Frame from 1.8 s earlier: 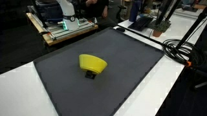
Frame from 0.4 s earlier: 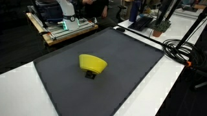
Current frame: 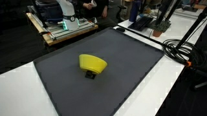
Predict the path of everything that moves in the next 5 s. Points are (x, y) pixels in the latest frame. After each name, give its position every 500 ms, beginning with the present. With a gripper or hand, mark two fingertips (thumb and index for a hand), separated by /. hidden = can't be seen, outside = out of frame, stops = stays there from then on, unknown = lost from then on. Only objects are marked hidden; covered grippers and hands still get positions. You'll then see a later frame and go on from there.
hand on the left: (91, 4)/(92, 7) outside outside (96, 2)/(97, 5) outside outside (90, 11)/(91, 14) outside outside outside outside
gripper: outside (81, 7)/(96, 7) (81, 8)/(95, 8) (84, 12)/(98, 12) (88, 22)/(97, 22) (88, 25)/(96, 26) (91, 27)/(95, 28) (92, 31)/(91, 34) (93, 33)/(88, 38) (94, 36)/(88, 39) (95, 38)/(87, 42)

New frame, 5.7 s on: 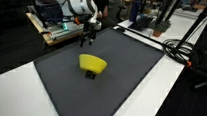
yellow bowl: (93, 64) (93, 64) (93, 64) (92, 64) (92, 64) (92, 64) (94, 66) (94, 66) (93, 64) (92, 60) (92, 56)
hand on the left: (99, 14)/(101, 16) (99, 17)/(100, 20) (99, 11)/(100, 15) (98, 12)/(99, 15) (97, 13)/(98, 16) (97, 14)/(97, 17) (97, 14)/(97, 16) (96, 11)/(97, 13) (96, 7)/(97, 10) (97, 5)/(98, 8) (97, 4)/(98, 7)
gripper: (90, 45)/(82, 47) (89, 52)/(81, 54) (84, 59)/(76, 60) (84, 59)/(77, 60) (85, 62)/(78, 63) (82, 64)/(80, 65) (87, 63)/(86, 63) (87, 63)/(86, 63) (86, 61)/(85, 62) (84, 57)/(84, 57) (84, 53)/(83, 54)

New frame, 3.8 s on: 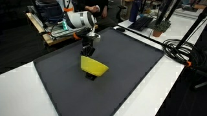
yellow bowl: (93, 66) (93, 62) (92, 57) (91, 53) (91, 53) (91, 53) (91, 55) (91, 59) (91, 63) (92, 65) (93, 66)
gripper: (86, 63)/(86, 63) (85, 58)/(84, 59) (84, 54)/(83, 55) (84, 53)/(83, 53) (84, 53)/(83, 53) (84, 53)/(83, 53) (84, 53)/(83, 53) (84, 56)/(84, 56) (84, 60)/(84, 60) (85, 62)/(84, 62) (87, 61)/(81, 62)

